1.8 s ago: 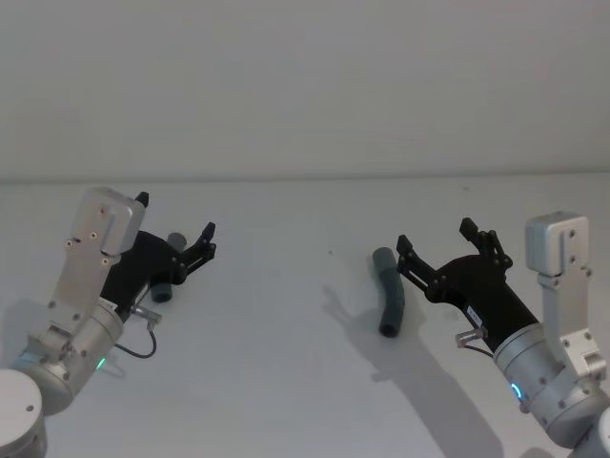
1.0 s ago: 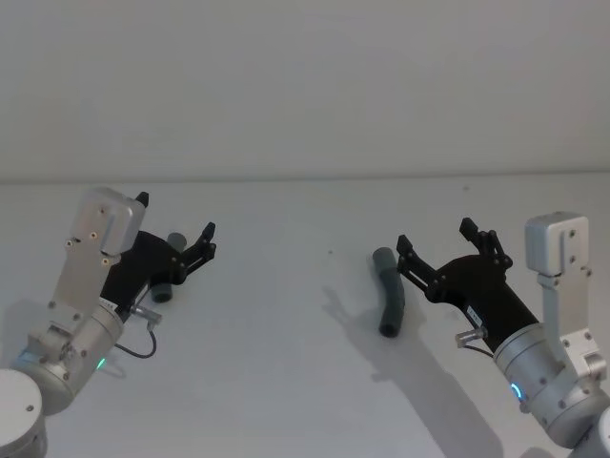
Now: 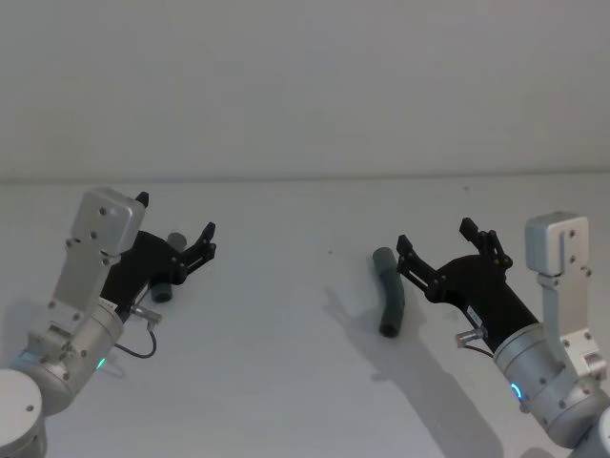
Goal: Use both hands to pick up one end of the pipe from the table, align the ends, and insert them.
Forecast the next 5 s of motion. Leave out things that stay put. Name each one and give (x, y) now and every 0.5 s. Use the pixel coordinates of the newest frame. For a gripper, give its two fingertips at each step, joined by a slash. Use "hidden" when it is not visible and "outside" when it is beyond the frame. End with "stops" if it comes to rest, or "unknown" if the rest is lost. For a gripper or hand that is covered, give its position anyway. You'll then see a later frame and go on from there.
robot's left gripper: (148, 196)/(210, 226) (148, 196)/(210, 226) (148, 196)/(210, 226) (148, 196)/(210, 226) (148, 196)/(210, 226) (148, 196)/(210, 226) (148, 196)/(210, 226) (141, 186)/(203, 219) (124, 200)/(188, 226) (118, 220)/(182, 241) (120, 224)/(183, 243)

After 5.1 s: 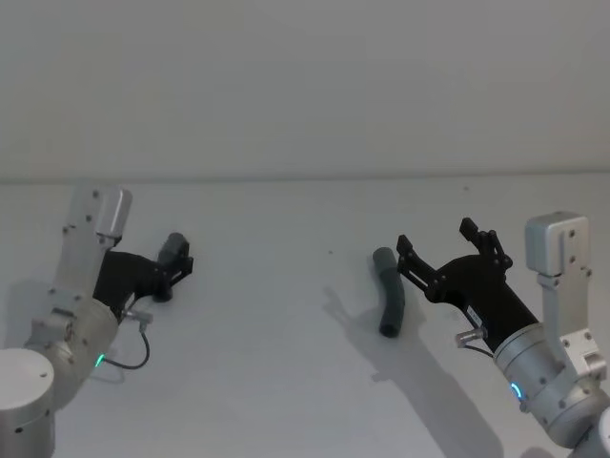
robot's left gripper: (121, 230)/(184, 248) (127, 248)/(188, 263) (127, 227)/(187, 244) (125, 234)/(184, 250) (118, 243)/(176, 257) (120, 245)/(178, 261) (141, 246)/(196, 263) (147, 248)/(201, 263) (149, 251)/(203, 264) (147, 254)/(200, 266) (144, 254)/(198, 265)

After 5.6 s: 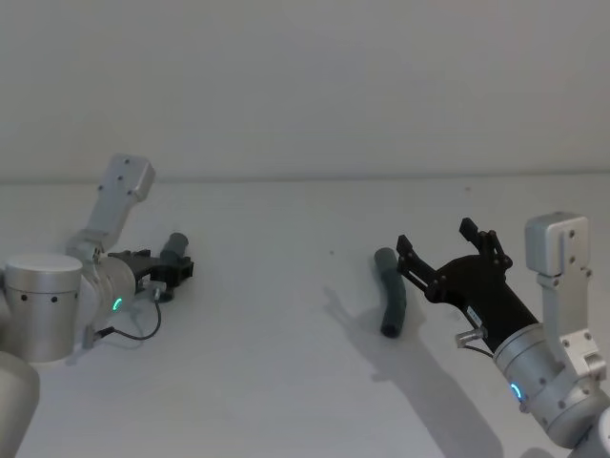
robot's right gripper: (401, 239)/(463, 221) (401, 239)/(463, 221) (401, 239)/(463, 221) (401, 239)/(463, 221) (400, 239)/(462, 221) (387, 236)/(448, 219) (369, 229)/(429, 212) (363, 232)/(421, 216) (369, 251)/(426, 237) (365, 268)/(420, 254) (361, 280)/(415, 266)

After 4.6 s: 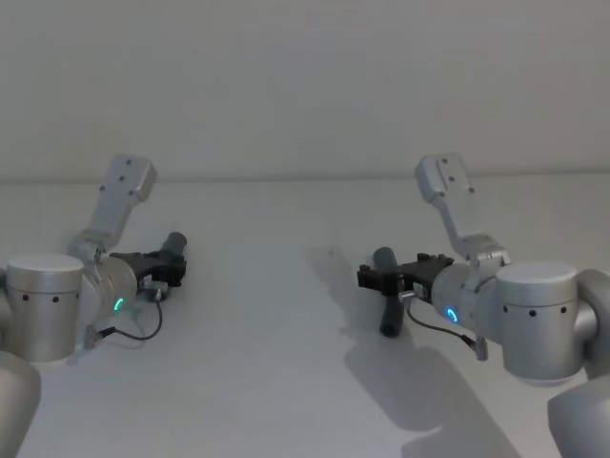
gray pipe with white connector: (168, 261) (168, 261) (168, 261) (168, 261) (168, 261) (168, 261) (168, 261) (188, 230) (214, 193) (233, 175) (241, 178)
curved gray pipe: (392, 291) (392, 291) (392, 291) (391, 291) (389, 291) (389, 293) (389, 293) (389, 291) (390, 286) (391, 271) (389, 253)
robot's left gripper: (160, 258)/(178, 262) (160, 258)/(178, 262) (160, 258)/(178, 262) (160, 258)/(178, 262) (160, 258)/(178, 262) (160, 258)/(178, 262) (160, 258)/(178, 261) (181, 223)/(198, 229) (209, 183)/(226, 191) (241, 157)/(255, 170) (254, 159)/(265, 177)
robot's right gripper: (364, 270)/(419, 256) (361, 282)/(415, 268) (361, 288)/(415, 274) (361, 290)/(412, 276) (371, 287)/(401, 279) (381, 285)/(393, 281) (381, 285)/(393, 282) (381, 285)/(393, 281) (381, 283)/(394, 279) (377, 261)/(389, 254) (368, 246)/(379, 235)

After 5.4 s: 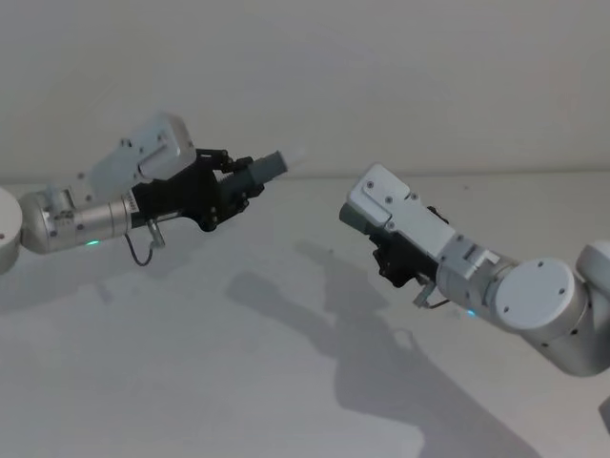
gray pipe with white connector: (248, 180) (256, 180) (265, 179) (269, 182) (268, 188) stops
curved gray pipe: (387, 239) (391, 220) (396, 201) (401, 191) (401, 193) (394, 192) (385, 185) (381, 181) (378, 176) (386, 174) (389, 174)
robot's left gripper: (252, 164)/(261, 184) (253, 154)/(260, 176) (269, 154)/(276, 176) (273, 171)/(279, 194) (271, 176)/(277, 199) stops
robot's right gripper: (376, 236)/(385, 223) (396, 212)/(403, 198) (391, 194)/(397, 179) (398, 187)/(403, 171) (399, 195)/(403, 179) (388, 194)/(392, 177) (378, 191)/(382, 174) (369, 187)/(372, 170) (369, 181)/(372, 163) (383, 178)/(386, 161) (384, 180)/(387, 162)

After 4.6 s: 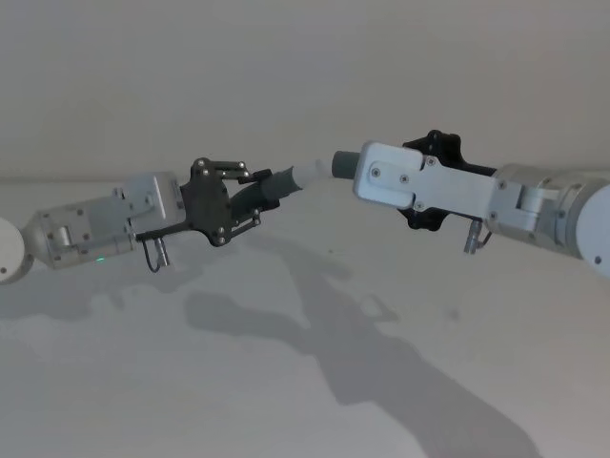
curved gray pipe: (388, 174) (389, 175) (385, 175) (382, 175) (379, 173) (377, 172) (379, 172) (381, 171) (378, 171) (374, 172) (369, 174)
robot's right gripper: (383, 179)/(387, 161) (385, 180)/(388, 162) (385, 180)/(388, 162) (378, 180)/(381, 162) (377, 178)/(379, 160) (374, 178)/(376, 160) (378, 178)/(380, 160) (380, 178)/(382, 159) (376, 181)/(378, 163) (374, 179)/(375, 160) (367, 185)/(368, 167)

